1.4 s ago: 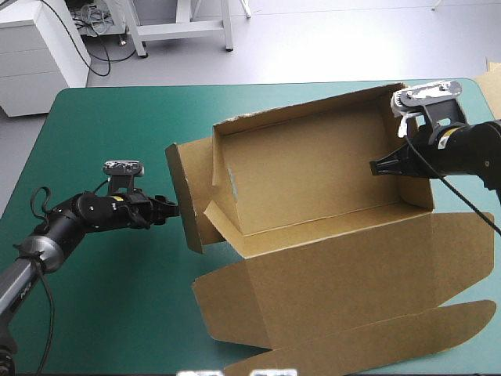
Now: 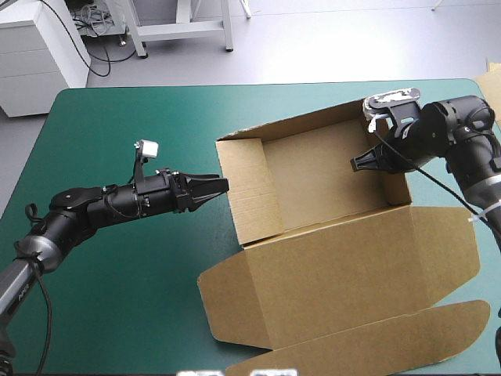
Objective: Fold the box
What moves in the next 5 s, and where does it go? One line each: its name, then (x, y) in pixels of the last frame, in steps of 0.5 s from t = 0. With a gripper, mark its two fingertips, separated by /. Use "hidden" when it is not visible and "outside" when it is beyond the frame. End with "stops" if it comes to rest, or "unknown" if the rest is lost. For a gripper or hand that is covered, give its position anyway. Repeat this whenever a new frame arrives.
brown cardboard box: (332, 250) (320, 246) (306, 242) (298, 247) (282, 256) (283, 252) (284, 249) (286, 245) (287, 243) (287, 243) (300, 238)
left gripper: (228, 183)/(228, 187) (223, 172)/(224, 177) (224, 168)/(221, 175) (221, 172)/(220, 176) (214, 173)/(212, 177) (218, 170)/(216, 174) (220, 165)/(216, 169) (218, 152)/(211, 158) (206, 124)/(197, 134) (171, 130)/(163, 146) (130, 221)/(123, 240)
right gripper: (371, 162)/(377, 164) (359, 157)/(365, 158) (344, 156)/(350, 158) (339, 161)/(344, 163) (323, 168)/(329, 169) (322, 167)/(327, 168) (319, 166)/(326, 165) (314, 156)/(326, 152) (316, 140)/(331, 136) (319, 138)/(334, 134) (331, 153)/(345, 150)

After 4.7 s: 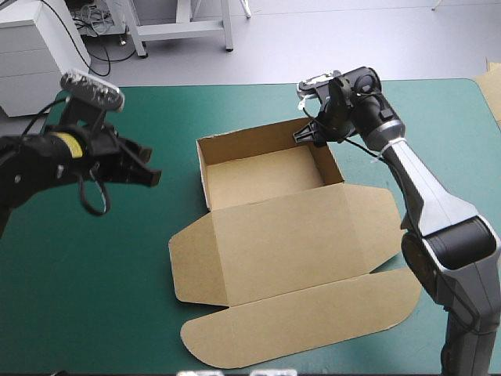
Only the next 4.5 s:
brown cardboard box: (287, 243) (320, 231) (361, 215) (433, 216) (443, 216) stops
left gripper: (150, 152)/(143, 172) (122, 247)/(116, 262) (104, 302)/(101, 309) (101, 312)/(99, 318) (103, 319)/(100, 324) (103, 319)/(100, 324) (104, 314)/(102, 319) (105, 310)/(103, 316) stops
right gripper: (317, 144)/(332, 140) (357, 151)/(369, 149) (414, 146)/(422, 146) (499, 154)/(499, 156) outside outside (429, 130)/(445, 123) (425, 192)/(436, 190) (419, 284)/(424, 290) (419, 288)/(424, 293)

